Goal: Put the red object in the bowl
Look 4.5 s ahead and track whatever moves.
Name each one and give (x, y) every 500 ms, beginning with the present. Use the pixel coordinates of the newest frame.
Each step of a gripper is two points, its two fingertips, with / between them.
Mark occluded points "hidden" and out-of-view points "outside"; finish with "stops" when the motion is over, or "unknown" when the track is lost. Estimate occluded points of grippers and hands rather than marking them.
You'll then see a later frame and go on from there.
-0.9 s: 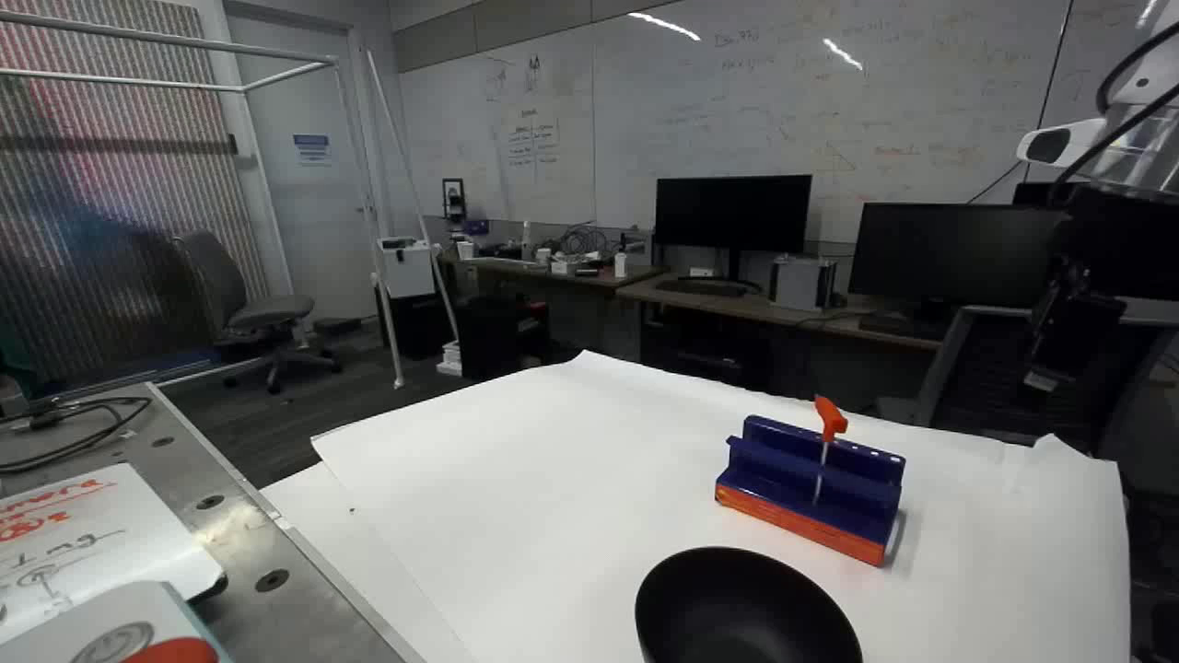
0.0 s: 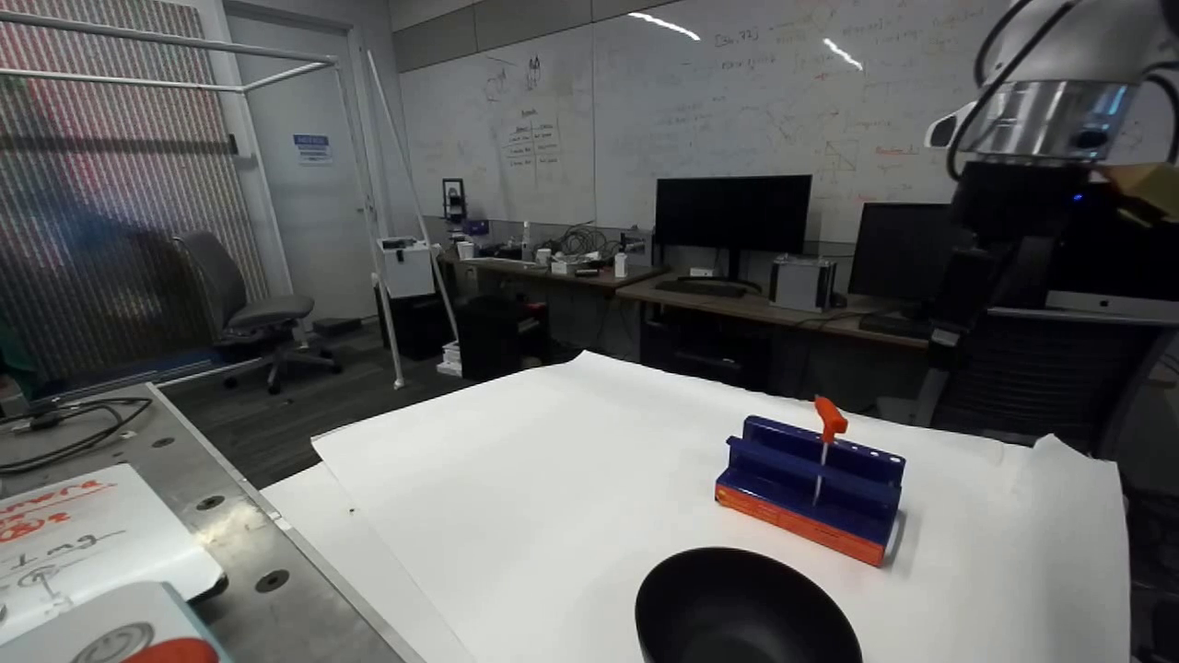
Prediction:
red T-handle hex key: (829, 435) (829, 435) (829, 435) (832, 432) (837, 428) (845, 402) (839, 378) (822, 448) (804, 534) (741, 561)
gripper: (960, 344)/(938, 369) (865, 380)/(816, 396) (842, 392)/(783, 404) (856, 404)/(800, 414) (841, 425)/(820, 429) (847, 400)/(832, 402) (835, 320)/(820, 320) (824, 411)/(810, 407) (814, 538)/(801, 538) (795, 568)/(764, 573)

